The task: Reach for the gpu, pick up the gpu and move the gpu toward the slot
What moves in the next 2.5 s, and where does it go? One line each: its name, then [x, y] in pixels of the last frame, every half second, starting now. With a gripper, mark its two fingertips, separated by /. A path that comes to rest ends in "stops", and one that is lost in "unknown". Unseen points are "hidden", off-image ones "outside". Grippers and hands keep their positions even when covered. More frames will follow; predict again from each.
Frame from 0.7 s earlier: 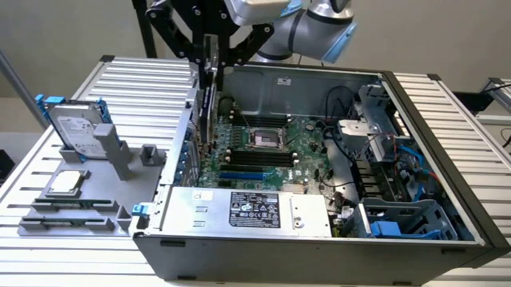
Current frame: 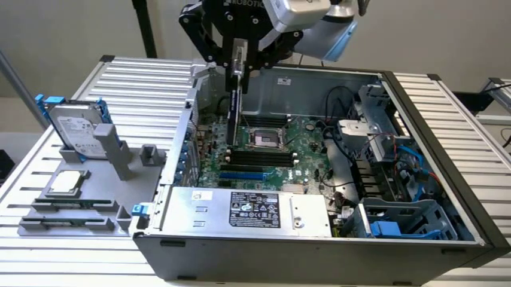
graphics card: [236, 100] [250, 102] [263, 105] [273, 107] [279, 110] [283, 112]
black two-finger gripper: [230, 90]/[244, 92] [245, 93]/[258, 94] [258, 95]/[271, 96] [268, 97]/[281, 98] [274, 98]/[287, 100] [278, 100]/[291, 101]

